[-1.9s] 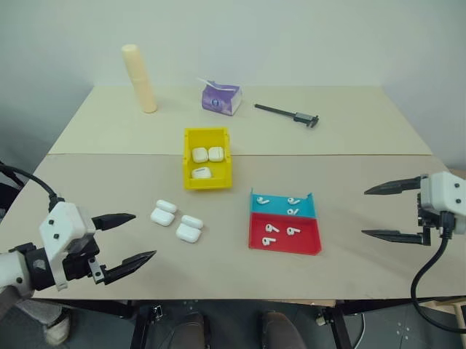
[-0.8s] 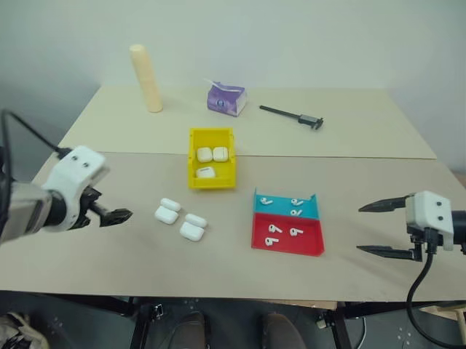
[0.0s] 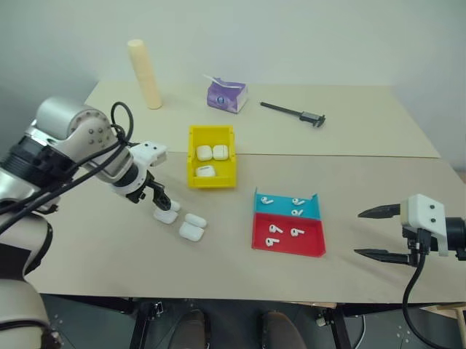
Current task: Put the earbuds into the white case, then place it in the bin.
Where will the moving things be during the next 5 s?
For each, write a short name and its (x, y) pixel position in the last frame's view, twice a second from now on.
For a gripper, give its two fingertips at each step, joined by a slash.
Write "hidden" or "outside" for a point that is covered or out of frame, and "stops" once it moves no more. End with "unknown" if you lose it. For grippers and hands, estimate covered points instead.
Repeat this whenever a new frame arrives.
white earbud case: (167, 212) (167, 212) (167, 212) (167, 212) (166, 209) (164, 168) (198, 189) (202, 222) (203, 225) stops
left gripper: (154, 203)/(169, 208) (155, 209)/(178, 218) (156, 209)/(181, 218) (155, 212)/(179, 221) (154, 210)/(174, 218) (156, 162)/(176, 181) (191, 180)/(212, 202) (196, 209)/(218, 233) (197, 213)/(219, 236) stops
right gripper: (358, 216)/(354, 250) (360, 215)/(355, 250) (365, 217)/(359, 252) (367, 217)/(360, 251) (369, 216)/(361, 250) (360, 197)/(354, 232) (321, 193)/(326, 227) (290, 209)/(292, 235) (275, 218)/(276, 242) (269, 227)/(271, 245) (268, 233)/(269, 245)

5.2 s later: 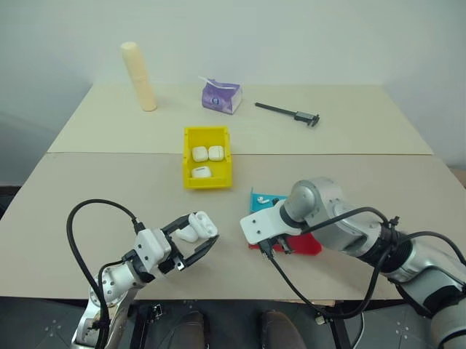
white earbud case: (204, 225) (203, 225) (202, 223) (231, 191) (254, 193) (259, 198) (261, 199) (260, 200) (238, 207) (192, 230) (193, 234)
white earbud: hidden hidden hidden (289, 162) (286, 140) (274, 162) (266, 179) (262, 183) (240, 198) (191, 221) (193, 226)
left gripper: (197, 214)/(219, 235) (196, 214)/(218, 235) (196, 212)/(218, 233) (223, 182)/(249, 207) (247, 183)/(272, 214) (253, 187)/(277, 221) (254, 188)/(278, 223) (253, 189)/(277, 223) (233, 197)/(253, 226) (187, 223)/(204, 245) (188, 227)/(207, 246)
right gripper: (268, 234)/(269, 245) (268, 237)/(269, 244) (269, 235)/(269, 241) (286, 158)/(283, 169) (280, 133)/(279, 146) (268, 154)/(268, 168) (261, 171)/(260, 186) (264, 173)/(264, 190) (276, 176)/(276, 198) (274, 179)/(277, 194) (258, 192)/(263, 204)

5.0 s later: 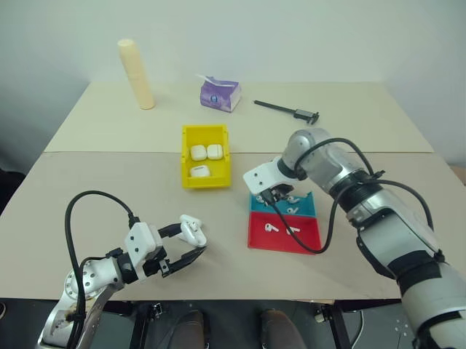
white earbud case: (193, 234) (194, 235) (197, 234) (197, 232) (207, 205) (225, 180) (264, 167) (271, 172) (268, 173) (268, 173) (271, 177)
white earbud: (193, 226) (194, 227) (197, 226) (197, 225) (208, 198) (226, 172) (266, 157) (274, 162) (271, 164) (271, 164) (274, 169)
white earbud: (261, 199) (261, 199) hidden hidden hidden (284, 131) (307, 122) (284, 159) (274, 175) (274, 177) (278, 183)
left gripper: (188, 227)/(207, 246) (188, 228)/(207, 248) (191, 227)/(210, 247) (191, 225)/(210, 244) (201, 199)/(222, 220) (218, 174)/(241, 197) (257, 160)/(280, 188) (265, 164)/(287, 194) (263, 167)/(285, 196) (263, 167)/(285, 195) (266, 170)/(286, 199)
right gripper: (258, 192)/(263, 204) (258, 195)/(263, 206) (258, 197)/(261, 204) (258, 197)/(261, 203) (268, 161)/(268, 169) (285, 127)/(281, 135) (313, 112)/(310, 117) (289, 149)/(284, 156) (276, 163)/(272, 172) (278, 165)/(273, 175) (281, 168)/(275, 181)

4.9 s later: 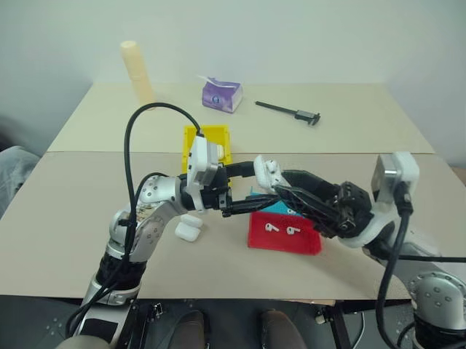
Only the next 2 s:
white earbud case: (269, 174) (280, 189) (299, 201) (291, 190) (237, 121)
white earbud: (272, 166) (283, 180) (303, 195) hidden hidden
white earbud: (275, 180) (287, 196) (304, 208) hidden hidden
left gripper: (264, 168)/(285, 196) (276, 179)/(293, 211) (294, 190)/(309, 220) (286, 177)/(299, 208) (230, 115)/(250, 133)
right gripper: (281, 172)/(274, 187) (280, 152)/(278, 156) (266, 180)/(263, 185) (284, 175)/(282, 180) (317, 152)/(315, 155)

